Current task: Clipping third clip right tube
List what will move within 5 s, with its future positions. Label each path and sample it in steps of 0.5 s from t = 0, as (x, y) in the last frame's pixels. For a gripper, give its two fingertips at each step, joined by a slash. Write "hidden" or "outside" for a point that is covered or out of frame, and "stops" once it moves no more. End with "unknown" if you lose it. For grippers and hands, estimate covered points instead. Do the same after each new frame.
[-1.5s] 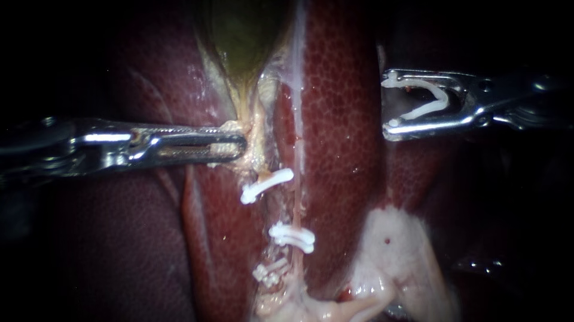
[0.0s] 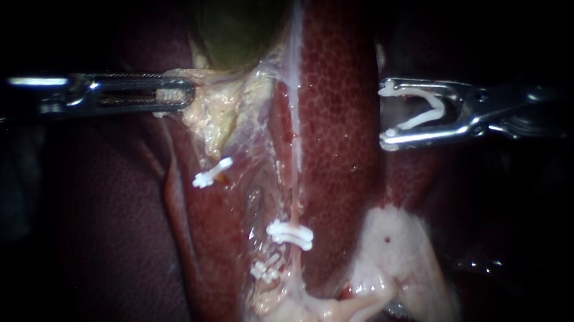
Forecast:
white surgical clip: (413, 110) (371, 161) (326, 208) (310, 215) (303, 213) (296, 211) (298, 209) (310, 206) (315, 206) (298, 209) (285, 209)
thin pink tube with two clips: (294, 206) (294, 206) (292, 206) (287, 206) (281, 207) (276, 207) (277, 207) (288, 205) (296, 204) (293, 205) (290, 207)
right gripper: (379, 86)/(381, 143) (342, 137)/(340, 190) (302, 188)/(298, 236) (288, 196)/(283, 241) (281, 196)/(276, 239) (275, 195)/(268, 237) (278, 192)/(271, 234) (291, 189)/(284, 230) (296, 190)/(289, 230) (275, 194)/(270, 234) (259, 194)/(253, 234)

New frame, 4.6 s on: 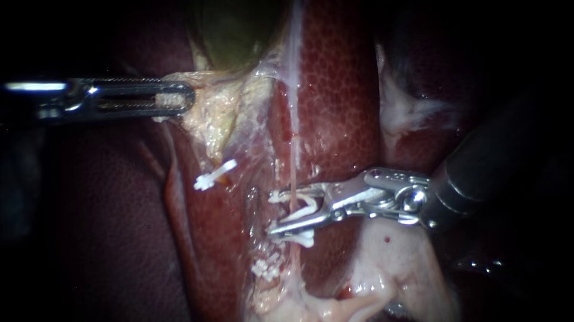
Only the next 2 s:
white surgical clip: (295, 210) (284, 210) (282, 209) (281, 206) (283, 201)
right gripper: (271, 195)/(266, 234) (259, 195)/(253, 234) (255, 199)/(252, 228) (255, 203)/(253, 216) (257, 198)/(256, 211)

